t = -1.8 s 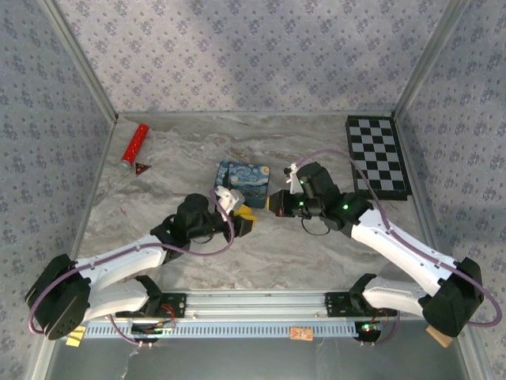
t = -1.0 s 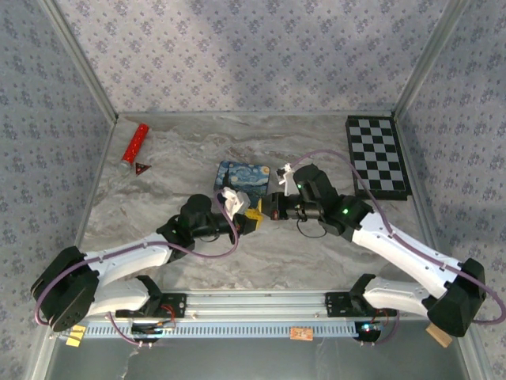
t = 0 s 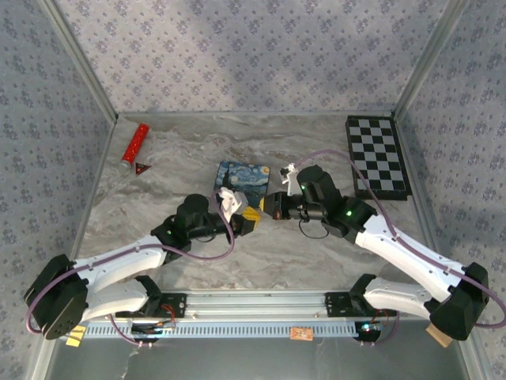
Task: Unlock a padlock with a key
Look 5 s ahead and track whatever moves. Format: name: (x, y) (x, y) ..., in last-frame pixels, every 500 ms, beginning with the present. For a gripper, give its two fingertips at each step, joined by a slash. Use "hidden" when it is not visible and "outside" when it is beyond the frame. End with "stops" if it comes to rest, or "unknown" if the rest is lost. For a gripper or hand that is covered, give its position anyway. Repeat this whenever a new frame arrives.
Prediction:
robot's left gripper: (259, 214)/(261, 218) (260, 213)/(262, 216) (260, 211)/(261, 215) (260, 213)/(261, 214) (251, 210)/(251, 210) (256, 211)/(257, 211) (260, 214)/(260, 215) (261, 214)/(261, 215) (262, 217)/(262, 217) (258, 206)/(260, 219) (254, 210)/(256, 222)
robot's right gripper: (262, 203)/(262, 203) (261, 202)/(261, 202) (261, 204)/(261, 204) (262, 204)/(262, 204) (273, 199)/(282, 203) (267, 210)/(273, 217) (263, 211)/(268, 217) (264, 214)/(267, 218) (264, 215)/(266, 217) (269, 211)/(270, 212) (270, 212)/(270, 212)

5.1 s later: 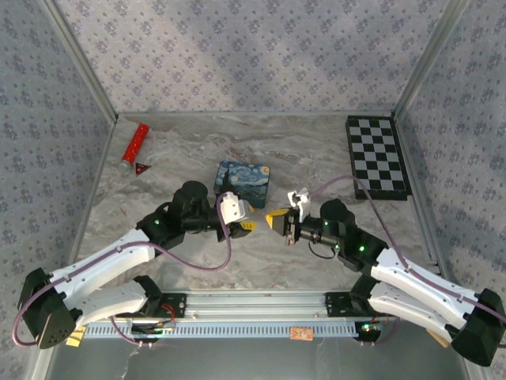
robot's left gripper: (254, 211)/(257, 224) (257, 219)/(257, 228) (257, 225)/(257, 229) (258, 228)/(258, 229) (258, 220)/(258, 221) (260, 230)/(260, 230) (259, 232)/(259, 233) (259, 230)/(259, 231) (257, 232)/(257, 232) (255, 225)/(255, 226) (261, 217)/(261, 217)
robot's right gripper: (268, 215)/(268, 215) (260, 224)/(260, 224) (260, 225)/(260, 224) (260, 225)/(265, 218) (277, 209)/(292, 206) (264, 225)/(280, 218) (260, 227)/(275, 220) (264, 226)/(276, 220) (273, 220)/(284, 217) (271, 215)/(278, 219) (266, 215)/(271, 219)

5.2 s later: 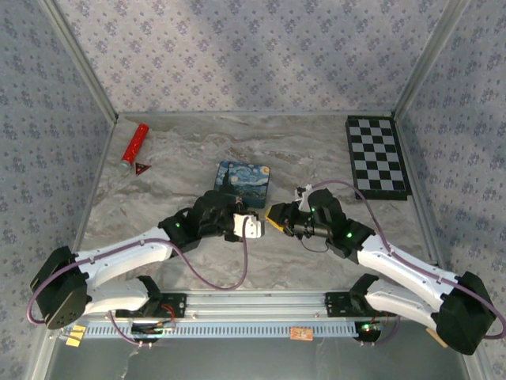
blue Starry Night tin box: (242, 184) (242, 184) (242, 184) (242, 184) (242, 184) (242, 183) (243, 182) (245, 183) (248, 184) (253, 186) (258, 186)
small dark padlock: (240, 207) (240, 207) (240, 207) (240, 207) (240, 207) (241, 206) (242, 206) (245, 206) (250, 206) (257, 204) (263, 200)
robot's left gripper: (261, 218)/(261, 219) (262, 218)/(262, 219) (263, 219)/(263, 220) (256, 209)/(258, 222) (226, 195)/(236, 200) (228, 213)/(239, 213) (241, 203)/(247, 202) (249, 202)/(251, 201) (254, 203)/(255, 203) (261, 203)/(263, 201) (267, 199)/(267, 197)
robot's right gripper: (266, 213)/(270, 217) (265, 215)/(268, 219) (266, 216)/(267, 217) (274, 216)/(274, 216) (286, 213)/(286, 213) (286, 214)/(286, 214) (284, 215)/(285, 215) (284, 217)/(284, 217) (281, 216)/(281, 216) (284, 210)/(284, 210) (285, 207)/(285, 207)

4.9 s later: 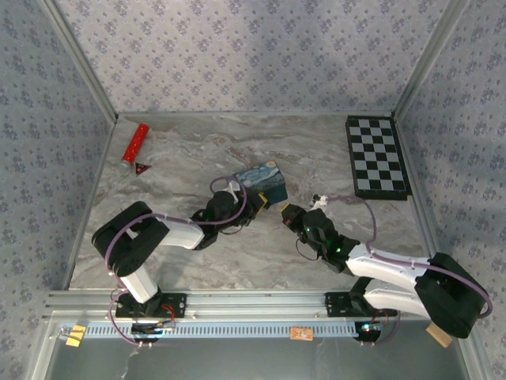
blue Starry Night tin box: (258, 187) (259, 182) (259, 182) (259, 182) (258, 182) (258, 181) (256, 180) (255, 178) (254, 176) (256, 175) (261, 174)
small dark padlock: (263, 201) (264, 196) (264, 196) (264, 196) (264, 195) (263, 195) (263, 194) (263, 192) (263, 190) (263, 188) (267, 185)
robot's left gripper: (267, 201)/(267, 199) (269, 196)/(269, 194) (269, 197)/(269, 195) (269, 197)/(269, 196) (268, 196)/(269, 194) (268, 197)/(269, 195) (269, 196)/(269, 194) (268, 195)/(268, 193) (267, 192)/(268, 190) (269, 189)/(269, 187) (272, 187)/(272, 185)
robot's right gripper: (285, 207)/(286, 207) (284, 204)/(284, 204) (285, 203)/(285, 203) (284, 202)/(284, 202) (282, 202)/(282, 202) (283, 201)/(283, 201) (281, 200)/(281, 200) (279, 199)/(279, 200) (277, 198)/(277, 198) (280, 193)/(280, 193) (282, 192)/(282, 192)

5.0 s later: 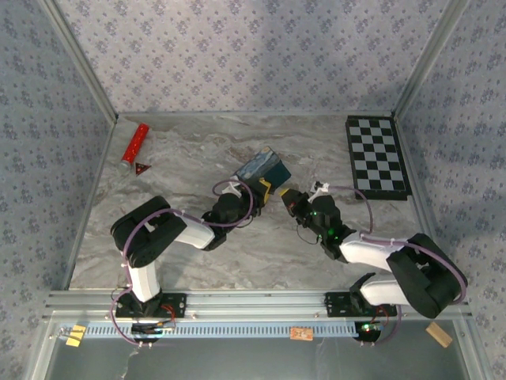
robot's right gripper: (282, 192)/(282, 192) (282, 189)/(282, 189) (280, 187)/(280, 187) (279, 186)/(279, 186) (277, 184)/(277, 184) (276, 183)/(276, 183) (279, 182)/(279, 182) (280, 182)/(280, 182) (278, 179)/(278, 179) (277, 177)/(277, 177) (276, 168)/(276, 169)

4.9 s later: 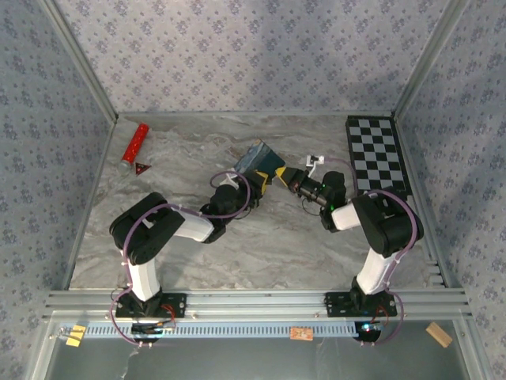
blue Starry Night tin box: (259, 166) (259, 167) (261, 172) (262, 177) (261, 178) (260, 177) (263, 177) (267, 177) (271, 180) (272, 184) (273, 188)
small dark padlock: (265, 176) (265, 180) (265, 184) (264, 187) (262, 184) (260, 181) (263, 181) (266, 180) (269, 181) (270, 184) (270, 188)
robot's left gripper: (270, 178)/(270, 176) (270, 184)/(270, 182) (270, 187)/(270, 185) (269, 189)/(269, 187) (267, 187)/(267, 185) (267, 185)/(267, 184) (270, 185)/(271, 183) (272, 186)/(273, 184) (274, 184)/(274, 182) (277, 190)/(278, 188) (272, 193)/(273, 191)
robot's right gripper: (277, 170)/(277, 170) (276, 176)/(277, 177) (279, 182)/(279, 182) (279, 187)/(279, 187) (278, 191)/(278, 191) (275, 194)/(275, 194) (277, 193)/(277, 193) (279, 192)/(279, 192) (278, 189)/(278, 189) (281, 196)/(289, 204) (288, 202)/(296, 203)

